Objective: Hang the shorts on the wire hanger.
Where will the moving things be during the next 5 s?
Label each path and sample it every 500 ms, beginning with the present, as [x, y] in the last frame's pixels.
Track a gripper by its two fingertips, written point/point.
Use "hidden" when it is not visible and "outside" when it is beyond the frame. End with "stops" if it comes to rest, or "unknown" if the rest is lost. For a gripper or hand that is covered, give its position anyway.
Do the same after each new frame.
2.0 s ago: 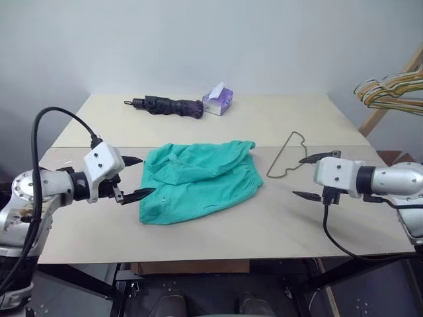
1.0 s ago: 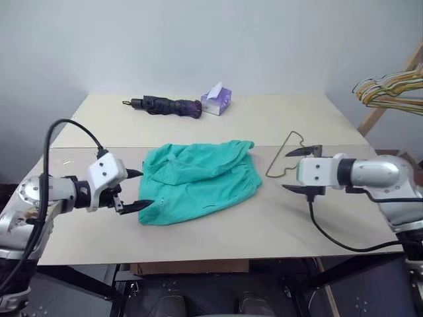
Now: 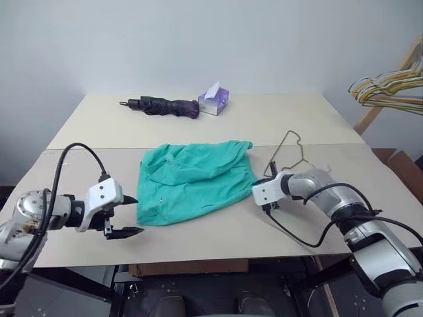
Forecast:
teal shorts: [194, 181] [193, 181] [193, 180] [184, 209] [185, 104] [183, 112] [184, 184] [184, 186] [183, 189] [184, 192] [184, 193]
green wire hanger: [288, 158] [288, 158] [286, 157] [284, 157] [286, 156] [282, 156] [286, 157] [288, 158] [290, 159] [293, 160] [299, 166]
left gripper: [138, 201]/[145, 230] [153, 205]/[159, 230] [152, 212]/[154, 216] [127, 244]/[128, 248] [107, 102]/[107, 106] [117, 102]/[117, 107] [126, 234]/[127, 238] [129, 220]/[128, 235] [138, 200]/[139, 226] [152, 178]/[157, 207] [163, 160]/[171, 193]
right gripper: [252, 184]/[254, 191] [249, 184]/[251, 188] [248, 187]/[250, 190] [249, 219]/[250, 223] [266, 96]/[265, 101] [254, 102]/[254, 106] [239, 194]/[240, 199] [241, 204]/[249, 223] [254, 198]/[262, 217] [264, 191]/[266, 201] [285, 192]/[283, 195]

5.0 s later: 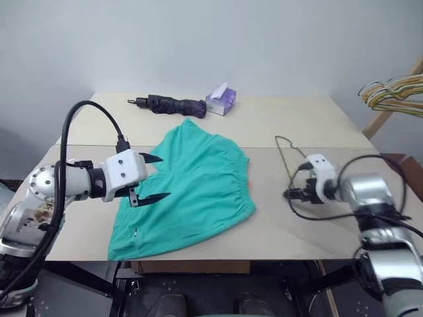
teal shorts: [184, 193] [173, 196] stops
green wire hanger: [299, 166] [292, 170] [291, 170] [288, 170] [272, 139] [225, 114] [209, 111] [194, 108] [176, 94] [171, 104] [174, 104]
left gripper: [163, 160]/[171, 193] [178, 150]/[187, 185] [181, 149]/[192, 183] [186, 145]/[196, 181] [195, 121]/[215, 129] [202, 103]/[207, 103] [186, 99]/[191, 99] [170, 95]/[174, 96] [143, 81]/[147, 83] [127, 93]/[131, 95] [130, 94]/[133, 96]
right gripper: [285, 192]/[283, 195] [285, 183]/[283, 186] [278, 184]/[276, 187] [284, 180]/[282, 184] [274, 161]/[272, 164] [233, 149]/[231, 153] [240, 148]/[234, 158] [247, 147]/[237, 163] [250, 158]/[242, 176] [228, 174]/[227, 192] [217, 176]/[217, 195]

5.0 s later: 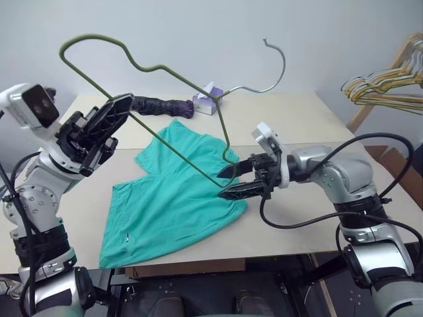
teal shorts: [173, 196] [173, 196] [173, 196] [173, 196] [173, 196] [173, 196] [173, 196] [174, 196] [174, 195] [182, 193] [186, 186]
green wire hanger: [174, 104] [172, 105] [169, 108] [223, 104] [274, 166] [280, 186] [270, 183] [264, 182] [258, 177] [245, 168] [239, 146]
left gripper: [130, 94]/[133, 96] [129, 96]/[133, 98] [132, 106]/[138, 108] [160, 151]/[171, 166] [174, 175]/[185, 196] [174, 180]/[184, 203] [171, 186]/[179, 210] [173, 188]/[182, 213] [178, 189]/[187, 214] [174, 192]/[185, 217] [168, 188]/[180, 213]
right gripper: [217, 176]/[217, 195] [215, 183]/[214, 188] [211, 186]/[210, 190] [236, 172]/[235, 175] [286, 215]/[286, 218] [291, 231]/[291, 235] [282, 228]/[283, 232] [281, 226]/[282, 229] [284, 215]/[284, 219] [271, 205]/[272, 208] [261, 190]/[261, 193]

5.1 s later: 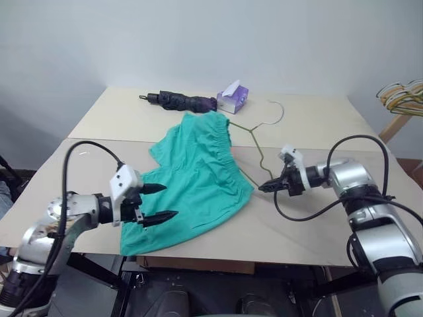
teal shorts: [186, 185] [172, 186] [162, 193] [157, 197] [156, 197] [154, 196] [153, 194] [155, 192] [158, 189] [165, 188] [172, 186]
green wire hanger: [238, 141] [215, 132] [198, 142] [190, 148] [187, 145] [185, 136] [182, 128] [182, 126] [179, 128] [171, 135] [164, 142]
left gripper: [167, 188]/[178, 212] [126, 73]/[144, 109] [158, 110]/[159, 138] [165, 131]/[165, 146] [163, 141]/[164, 144] [161, 135]/[162, 139] [158, 129]/[159, 133] [158, 128]/[159, 131] [154, 130]/[156, 133] [145, 136]/[147, 139] [136, 142]/[138, 145]
right gripper: [258, 187]/[259, 190] [247, 167]/[247, 170] [236, 172]/[237, 174] [231, 176]/[232, 179] [229, 178]/[227, 182] [226, 181]/[219, 189] [223, 184]/[211, 196] [219, 182]/[212, 189] [221, 174]/[220, 177] [228, 163]/[227, 166] [235, 151]/[235, 154]

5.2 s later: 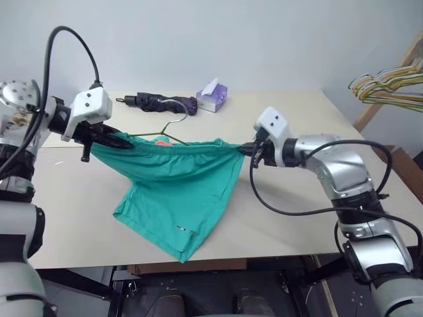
teal shorts: [174, 185] [179, 183] [182, 183] [183, 185] [187, 184] [204, 178] [220, 172] [252, 168] [307, 159] [354, 154] [369, 157]
green wire hanger: [161, 145] [167, 140] [173, 138] [176, 140] [183, 140] [215, 130] [247, 119] [290, 115] [361, 111] [403, 109] hidden
left gripper: [133, 144]/[134, 147] [141, 142]/[143, 145] [148, 141]/[149, 144] [152, 143]/[153, 145] [152, 140]/[154, 144] [148, 123]/[155, 135] [143, 105]/[157, 126] [149, 98]/[166, 124] [171, 109]/[184, 135] [187, 116]/[197, 143] [192, 115]/[201, 143]
right gripper: [238, 147]/[238, 150] [233, 140]/[232, 143] [229, 136]/[225, 148] [224, 137]/[218, 157] [224, 143]/[217, 159] [246, 143]/[241, 155] [267, 144]/[265, 152] [296, 143]/[295, 148] [342, 126]/[343, 130] [381, 116]/[383, 120] outside

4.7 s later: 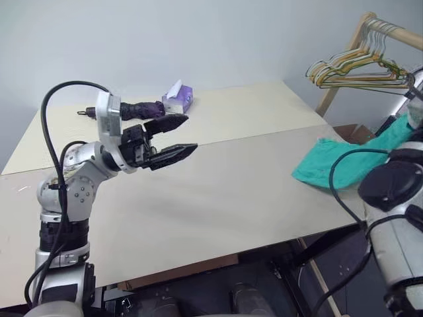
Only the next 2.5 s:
teal shorts: [367, 155] [370, 158] [373, 165] [369, 167] [364, 170] [362, 173]
left gripper: [189, 117]/[198, 145] [194, 114]/[202, 142] [202, 121]/[208, 151] [198, 119]/[205, 147] [193, 118]/[202, 143] [180, 129]/[192, 149]
right gripper: [392, 116]/[394, 120] outside outside outside outside [406, 66]/[420, 74]

